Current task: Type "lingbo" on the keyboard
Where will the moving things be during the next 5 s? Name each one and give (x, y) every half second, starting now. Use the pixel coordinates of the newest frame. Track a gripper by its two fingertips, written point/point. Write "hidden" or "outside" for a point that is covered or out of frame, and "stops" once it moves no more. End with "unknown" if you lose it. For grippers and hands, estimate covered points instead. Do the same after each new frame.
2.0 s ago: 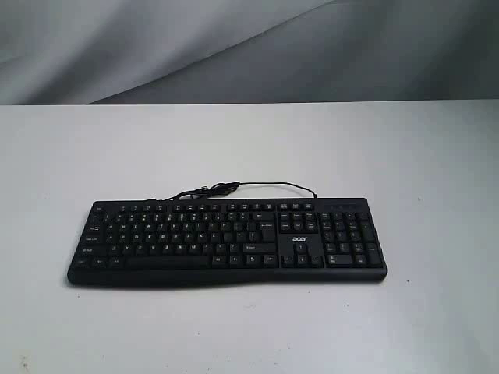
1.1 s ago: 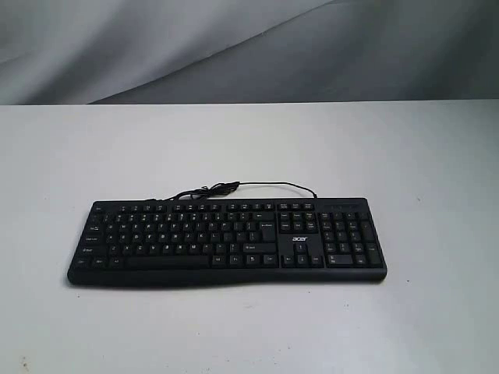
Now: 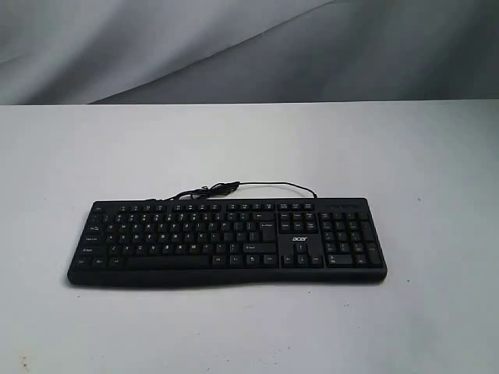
robot's right gripper: outside (319, 99)/(319, 99) (196, 172)/(196, 172) (204, 199)/(204, 199) (207, 214)/(207, 214) (208, 220)/(208, 220) (208, 224)/(208, 224) (208, 224)/(208, 224) (209, 227)/(209, 227) (209, 230)/(209, 230) (194, 214)/(194, 214)

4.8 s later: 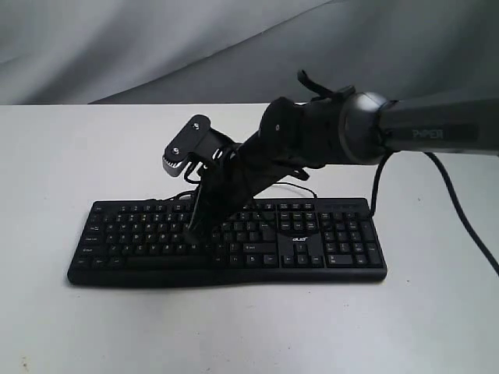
robot's right gripper: (197, 208)/(197, 208) (194, 216)/(194, 216) (194, 217)/(194, 217) (195, 216)/(195, 216) (195, 220)/(195, 220) (186, 218)/(186, 218) (172, 234)/(172, 234) (172, 234)/(172, 234) (174, 239)/(174, 239) (174, 242)/(174, 242) (163, 218)/(163, 218)

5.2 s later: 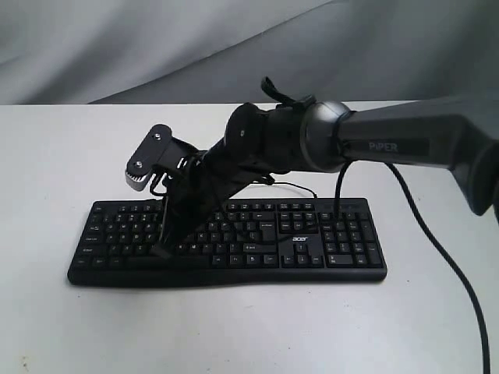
robot's right gripper: (162, 217)/(162, 217) (154, 221)/(154, 221) (157, 228)/(157, 228) (157, 227)/(157, 227) (157, 226)/(157, 226) (158, 228)/(158, 228) (158, 230)/(158, 230) (156, 226)/(156, 226) (159, 237)/(159, 237) (160, 239)/(160, 239) (160, 244)/(160, 244)

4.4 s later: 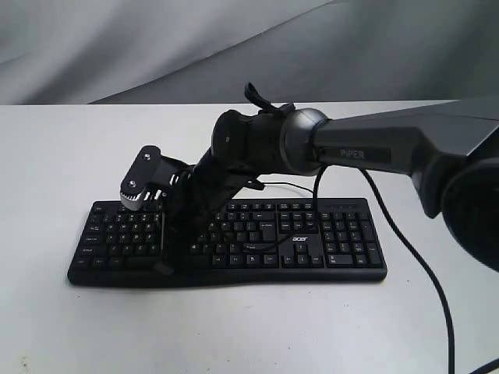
robot's right gripper: (159, 238)/(159, 238) (160, 242)/(160, 242) (158, 232)/(158, 232) (202, 196)/(202, 196) (204, 206)/(204, 206) (204, 214)/(204, 214) (206, 217)/(206, 217) (206, 219)/(206, 219) (205, 216)/(205, 216) (203, 147)/(203, 147) outside

